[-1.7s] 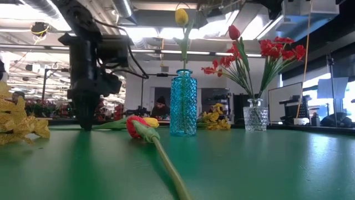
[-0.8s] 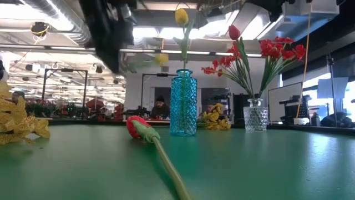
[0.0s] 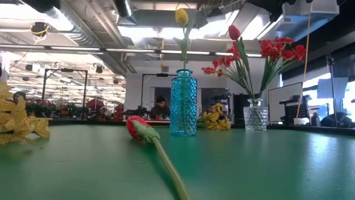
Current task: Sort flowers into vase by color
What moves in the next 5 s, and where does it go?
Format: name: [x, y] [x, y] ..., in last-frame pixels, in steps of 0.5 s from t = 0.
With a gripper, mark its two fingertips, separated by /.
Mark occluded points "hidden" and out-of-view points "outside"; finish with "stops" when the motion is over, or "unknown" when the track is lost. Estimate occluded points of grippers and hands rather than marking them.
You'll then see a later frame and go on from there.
yellow tulip: hidden hidden hidden [179, 26] [176, 34] [172, 40] [170, 44] stops
robot's left gripper: outside outside [178, 5]/[178, 5] [177, 3]/[177, 3] [180, 21]/[181, 21] [178, 37]/[182, 28] [151, 25]/[154, 14] [128, 56]/[135, 54] [136, 68]/[141, 62] [167, 84]/[172, 80] [175, 111]/[179, 108]
robot's right gripper: outside outside/[243, 6] outside/[240, 5] stops

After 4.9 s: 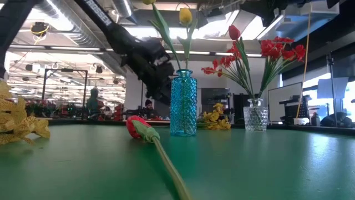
yellow flower bunch: [209, 121] [203, 111] [197, 102] [191, 93] hidden hidden hidden hidden [196, 7] stops
robot's left gripper: [174, 105]/[178, 102] [180, 120]/[185, 120] [175, 126]/[178, 126] [170, 92]/[170, 92] [148, 12]/[148, 12] outside outside outside outside outside outside
robot's right gripper: outside/[240, 6] outside/[240, 6] outside/[240, 5] outside/[240, 5] outside/[241, 3] outside/[242, 7] outside/[240, 3] outside/[234, 6] outside outside outside

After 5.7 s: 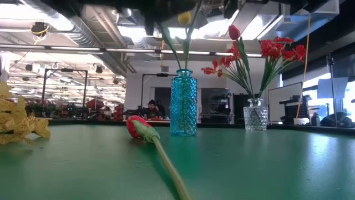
yellow tulip: [170, 43] [156, 24] [159, 29] [163, 30] stops
yellow flower bunch: [198, 7] [200, 6] [200, 8] [201, 16] [199, 19] [192, 24] [186, 28] stops
robot's left gripper: [197, 1]/outside outside outside outside outside outside outside outside outside outside [67, 40]/[65, 23]
robot's right gripper: outside outside outside [201, 1]/[201, 2] [197, 5]/[197, 9] [196, 5]/[195, 17] [196, 5]/[195, 18] [196, 5]/[195, 18] [196, 6]/[195, 19] [199, 24]/[199, 35] [218, 36]/[216, 46]

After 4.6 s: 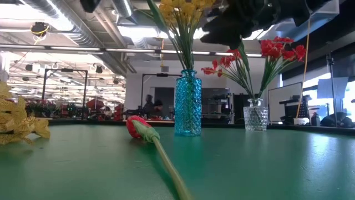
yellow tulip: [165, 30] [165, 30] [165, 30] [165, 30] [165, 30] [165, 30] [165, 30] [165, 30] [172, 31] [180, 31] [181, 33]
yellow flower bunch: [12, 119] [12, 119] [12, 119] [17, 123] [38, 122] [64, 21] [94, 12] [115, 8] hidden [179, 6] [183, 9]
robot's left gripper: outside [42, 45]/[40, 27] outside outside outside [67, 22]/[67, 21] outside outside outside outside outside
robot's right gripper: [202, 29]/[201, 40] [220, 35]/[218, 45] [222, 38]/[219, 47] [221, 38]/[219, 47] [222, 39]/[220, 48] [223, 41]/[221, 50] [219, 40]/[216, 52] [218, 65]/[216, 75] [207, 76]/[207, 85] [204, 70]/[204, 79] [197, 70]/[198, 79]

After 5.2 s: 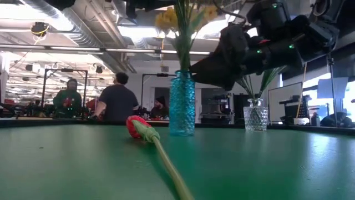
blue glass vase: [182, 104] [176, 104] [176, 104] [172, 110] [154, 120] [137, 120] [143, 120] stops
yellow tulip: [181, 33] [172, 34] [170, 36] [177, 66] [182, 122] [175, 122] [178, 122] stops
yellow tulip: [183, 51] [176, 52] [176, 53] [176, 54] hidden [172, 119] [175, 119] stops
yellow flower bunch: [184, 37] [177, 37] [176, 38] [182, 66] [190, 119] [185, 118] stops
yellow flower bunch: [185, 10] [177, 8] [163, 7] [155, 10] [156, 9] [137, 10] [141, 18] [130, 48] [109, 86] [92, 120] [92, 121]
robot's left gripper: outside outside outside outside outside outside [139, 3]/[139, 3] [149, 25]/[149, 25] [103, 86]/[103, 86] [79, 98]/[86, 97] [129, 51]/[135, 39]
robot's right gripper: [189, 72]/[191, 81] [184, 76]/[186, 84] [184, 77]/[187, 85] [185, 84]/[192, 93] [185, 84]/[192, 94] [184, 83]/[192, 93] [184, 83]/[192, 93] [185, 85]/[192, 96] stops

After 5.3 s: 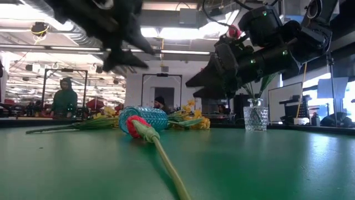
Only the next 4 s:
blue glass vase: [143, 120] [143, 120] [143, 120] [147, 120] [143, 120] [143, 120] [140, 120] [146, 112] [145, 80]
yellow tulip: [179, 122] [179, 122] [179, 122] [181, 123] [180, 123] [180, 123] [180, 123] [184, 119] [190, 96]
yellow tulip: [176, 119] [176, 119] [176, 119] [179, 120] [177, 120] [177, 120] [177, 120] [181, 117] [186, 94]
yellow flower bunch: [187, 118] [187, 118] [187, 118] [189, 118] [187, 118] [187, 118] [187, 118] [191, 117] [197, 98]
robot's left gripper: [149, 67]/[155, 55] [149, 102]/[159, 97] [147, 111]/[158, 108] [151, 115]/[162, 112] [165, 88]/[176, 83] [143, 93]/[156, 89] [138, 126]/[156, 127] [144, 127]/[159, 127] [147, 88]/[160, 85]
robot's right gripper: [185, 85]/[193, 96] [199, 54]/[205, 66] [203, 60]/[209, 71] [204, 62]/[209, 72] [206, 66]/[211, 75] [209, 73]/[214, 81] stops

